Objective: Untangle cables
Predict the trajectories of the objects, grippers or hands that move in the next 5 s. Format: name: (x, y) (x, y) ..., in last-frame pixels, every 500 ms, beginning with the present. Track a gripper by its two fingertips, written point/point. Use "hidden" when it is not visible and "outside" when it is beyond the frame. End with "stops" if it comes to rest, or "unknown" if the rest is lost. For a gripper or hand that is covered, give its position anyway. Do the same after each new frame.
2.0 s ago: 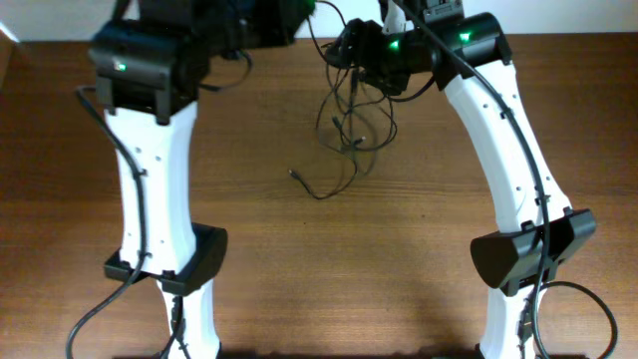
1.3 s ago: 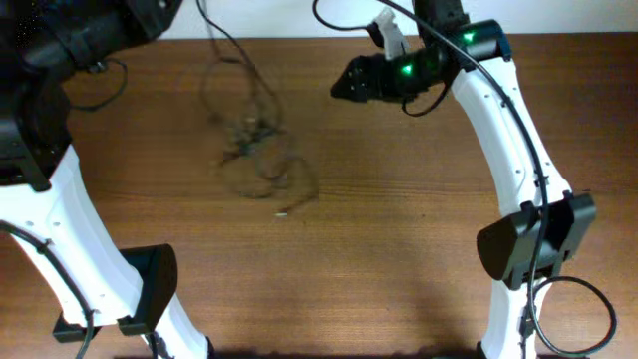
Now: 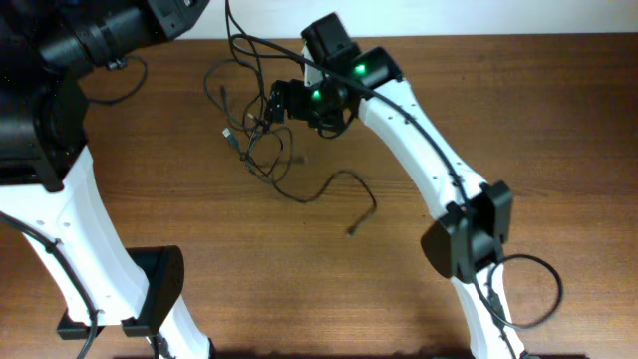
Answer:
black USB cable: (251, 112) (265, 120) (245, 107) (252, 77) (262, 66) (263, 108) (240, 129) (186, 142) (171, 145) (182, 140) (192, 136)
long dark grey cable: (254, 127) (268, 137) (250, 124) (257, 94) (270, 80) (287, 120) (320, 148) (383, 178) (392, 195) (363, 204) (335, 213)
thin black cable: (305, 177) (310, 184) (304, 179) (307, 164) (319, 154) (337, 169) (368, 180) (429, 194) (444, 205) (429, 214) (413, 224)
robot's left gripper: outside outside outside outside outside (205, 102)/(205, 102) (183, 91)/(183, 91) (78, 105)/(78, 105) (47, 37)/(47, 37) outside outside
robot's right gripper: (268, 113)/(309, 121) (294, 157)/(297, 157) (281, 145)/(304, 135) (263, 126)/(287, 122) (310, 119)/(310, 119) (364, 114)/(387, 113) (321, 157)/(329, 155) (531, 95)/(532, 95) (551, 100)/(551, 100) (517, 100)/(561, 117) (355, 136)/(391, 132)

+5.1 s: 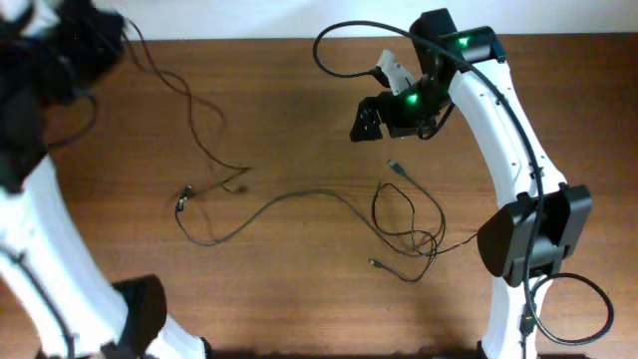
black USB cable: (194, 135) (156, 162) (58, 171) (56, 226) (59, 229) (55, 235) stops
long dark grey cable: (329, 214) (329, 214) (329, 214) (329, 214) (329, 214) (329, 214) (329, 214) (343, 214) (367, 214) (269, 143) (166, 115)
thin black cable: (410, 225) (410, 225) (410, 225) (410, 225) (410, 225) (410, 225) (410, 225) (407, 226) (403, 226) (398, 228) (395, 229)
robot's left gripper: (118, 19)/(118, 19) (208, 128)/(208, 128) outside outside (2, 276)/(18, 226) (51, 248)/(73, 198) (296, 147)/(341, 161) (331, 199)/(347, 194) (338, 206)/(338, 206) (275, 12)/(275, 12) (3, 33)/(3, 33)
robot's right gripper: (353, 137)/(389, 134) (358, 138)/(395, 134) (358, 140)/(397, 139) (361, 148)/(401, 148) (361, 146)/(401, 146) (362, 146)/(401, 146) (459, 116)/(498, 129) (461, 118)/(501, 130) (454, 119)/(494, 130) (455, 120)/(495, 129) (454, 124)/(494, 134)

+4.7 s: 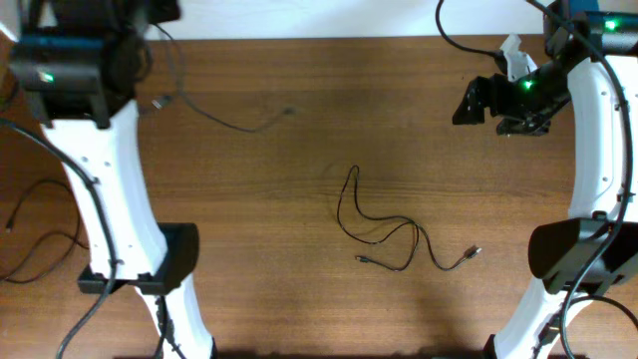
long dark grey cable: (197, 95) (145, 128) (93, 162) (63, 182) stops
thin black cable: (395, 229) (395, 229) (395, 229) (395, 229) (391, 221) (140, 127) (89, 120) (94, 128) (97, 134) stops
robot's left gripper: outside (51, 95)/(52, 95) (41, 126)/(76, 92) (285, 120)/(328, 128) (344, 191)/(344, 191) (51, 3)/(51, 3) (40, 99)/(82, 73) (21, 74)/(69, 39) (88, 75)/(146, 48) stops
robot's right gripper: (455, 120)/(495, 129) (454, 125)/(494, 134) (453, 125)/(494, 134) (497, 118)/(538, 135) (498, 119)/(538, 136) (497, 121)/(538, 138) (497, 123)/(538, 140) (491, 118)/(530, 129) (520, 138)/(583, 145) (485, 163)/(548, 157) (453, 218)/(505, 211)

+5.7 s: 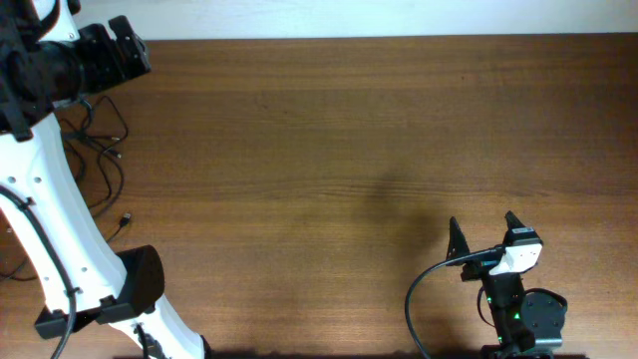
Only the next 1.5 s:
robot's left gripper: (88, 76)/(147, 49) (159, 161)/(209, 148) (178, 222)/(227, 217) (177, 222)/(226, 217)

